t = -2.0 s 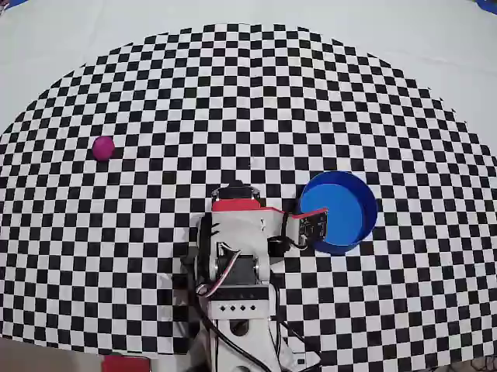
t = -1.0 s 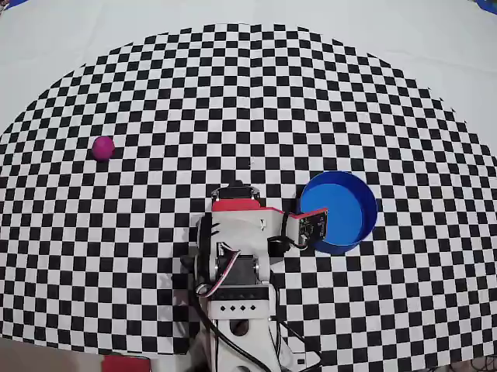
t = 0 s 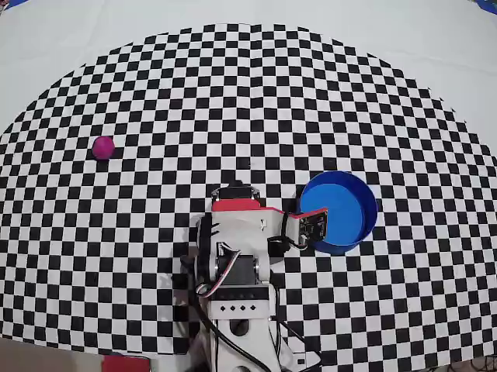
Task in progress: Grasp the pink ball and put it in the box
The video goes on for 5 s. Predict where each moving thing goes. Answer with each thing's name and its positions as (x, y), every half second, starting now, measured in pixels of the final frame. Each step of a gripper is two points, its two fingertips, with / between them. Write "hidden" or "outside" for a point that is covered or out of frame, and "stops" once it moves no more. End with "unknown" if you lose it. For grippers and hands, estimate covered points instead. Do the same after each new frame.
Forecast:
gripper: (242, 163)/(242, 163) (242, 163)/(242, 163) (242, 163)/(242, 163) (242, 163)/(242, 163) (242, 160)/(242, 160) (241, 128)/(241, 128) (240, 100)/(240, 99) (244, 89)/(227, 86) (244, 84)/(208, 87) (244, 87)/(207, 90) (221, 91)/(185, 98)

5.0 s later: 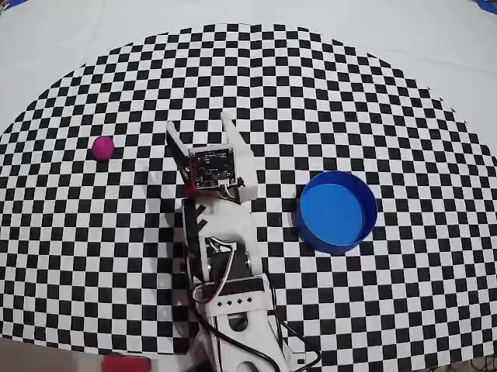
gripper: (221, 91)/(185, 98) (180, 100)/(146, 113) (145, 115)/(113, 132) (133, 124)/(103, 143) (135, 129)/(107, 148) (135, 136)/(109, 154) (132, 131)/(106, 149) (129, 125)/(103, 143) (126, 118)/(101, 135) stops

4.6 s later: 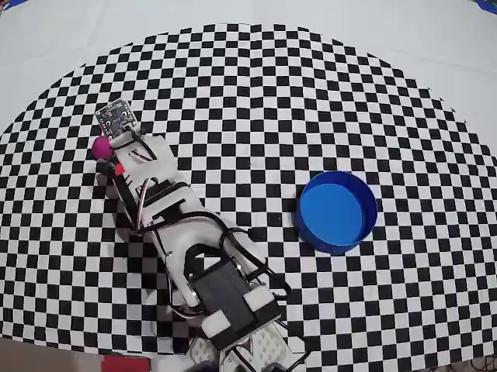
gripper: (125, 116)/(101, 132) (124, 115)/(100, 131) (117, 117)/(94, 133) (115, 114)/(93, 130) (113, 111)/(91, 127) (112, 110)/(91, 126) (109, 111)/(88, 126) (107, 111)/(86, 127) (109, 114)/(88, 130) (105, 108)/(85, 124) (105, 108)/(84, 123)

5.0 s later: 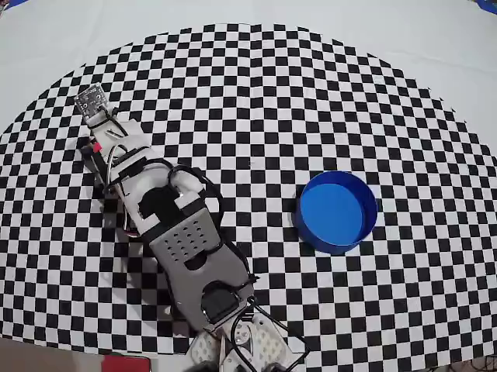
gripper: (105, 108)/(84, 123) (105, 108)/(84, 123) (105, 108)/(85, 123) (107, 112)/(87, 127) (107, 112)/(87, 127) (107, 112)/(92, 123) (107, 112)/(97, 119) (104, 106)/(94, 113) (104, 101)/(93, 109) (109, 99)/(98, 107) (114, 98)/(102, 106)

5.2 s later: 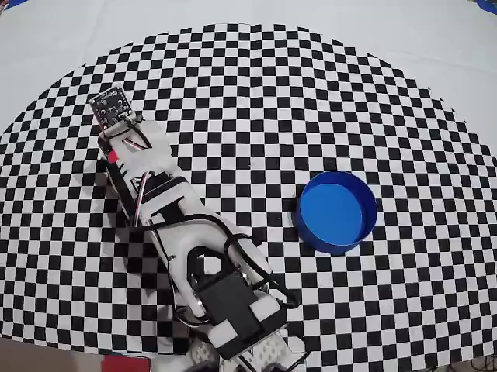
pink ball: hidden hidden hidden hidden hidden hidden hidden hidden (287, 138) (299, 143) (314, 149)
gripper: (117, 96)/(105, 104) (135, 90)/(122, 98) (155, 91)/(141, 98) (174, 88)/(159, 93) (200, 84)/(185, 88) (234, 82)/(218, 85) (256, 86)/(240, 86) (277, 91)/(261, 91) (298, 97)/(281, 95) (325, 111)/(309, 107) (342, 115)/(326, 110)

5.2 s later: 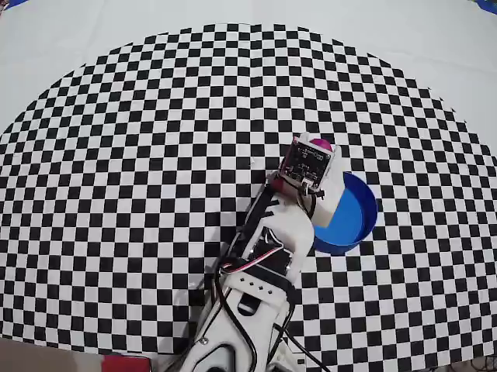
pink ball: (319, 151) (339, 161) (351, 171) hidden hidden hidden hidden hidden hidden hidden hidden
gripper: (347, 117)/(331, 112) (369, 128)/(354, 121) (386, 140)/(371, 131) (390, 150)/(376, 142) (389, 154)/(375, 146) (387, 158)/(374, 149) (386, 163)/(373, 154) (383, 168)/(370, 160) (381, 172)/(368, 164) stops

